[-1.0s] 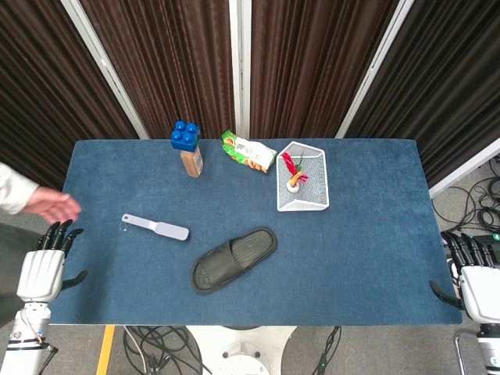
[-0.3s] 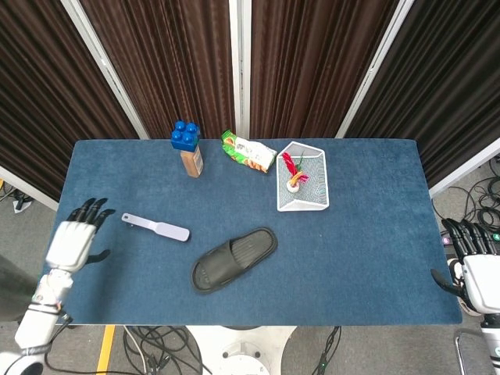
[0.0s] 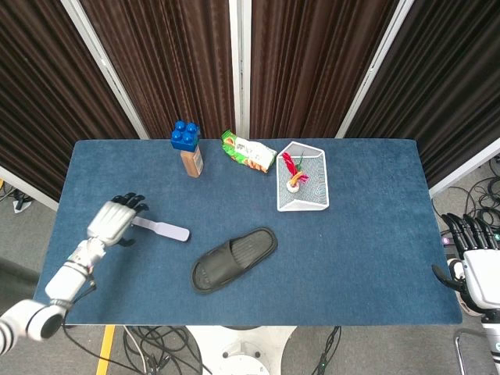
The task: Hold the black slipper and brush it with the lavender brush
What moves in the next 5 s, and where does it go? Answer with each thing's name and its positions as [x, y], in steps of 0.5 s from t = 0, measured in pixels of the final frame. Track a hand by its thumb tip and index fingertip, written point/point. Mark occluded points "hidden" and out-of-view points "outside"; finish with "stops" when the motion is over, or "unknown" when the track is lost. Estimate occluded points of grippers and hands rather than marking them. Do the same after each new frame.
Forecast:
lavender brush: [157, 227] [157, 227] [157, 227] [158, 229] [160, 230] [162, 230] [171, 223] [182, 246] [193, 261] [204, 270] [202, 265]
left robot hand: [134, 241]/[148, 209] [141, 238]/[154, 214] [141, 240]/[152, 218] [143, 240]/[154, 223] [144, 239]/[155, 223] [145, 237]/[155, 222] [159, 232]/[166, 217] [169, 253]/[178, 237] [180, 265]/[189, 252] [190, 274]/[198, 260] [188, 269]/[198, 254]
right robot hand: [433, 266]/[442, 215] [435, 267]/[445, 217] [437, 269]/[447, 219] [437, 269]/[449, 219] [436, 269]/[447, 220] [434, 270]/[444, 220] [401, 266]/[395, 217] [332, 264]/[307, 225] [289, 260]/[259, 229] [274, 257]/[246, 231] [271, 256]/[244, 231]

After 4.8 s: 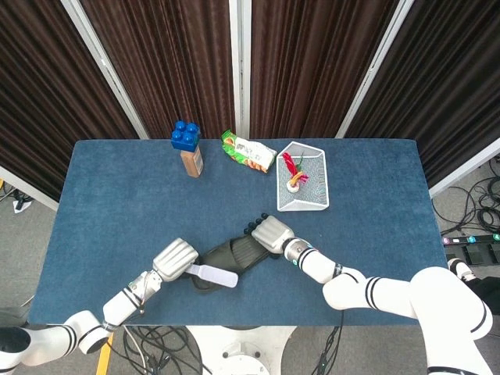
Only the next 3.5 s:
lavender brush: [205, 272] [199, 258] [201, 263] [196, 255] [195, 254] [199, 262] [185, 238] [170, 228]
left robot hand: [191, 275]/[200, 260] [185, 262]/[195, 247] [187, 265]/[197, 251] [183, 257]/[192, 242] [182, 255]/[191, 240] [186, 261]/[195, 246] [171, 237]/[178, 222] [155, 230]/[160, 213]
right robot hand: [271, 256]/[245, 231] [271, 256]/[244, 231] [271, 255]/[244, 231] [271, 255]/[244, 230] [271, 256]/[245, 231] [271, 256]/[245, 231] [273, 256]/[245, 229] [281, 250]/[250, 216]

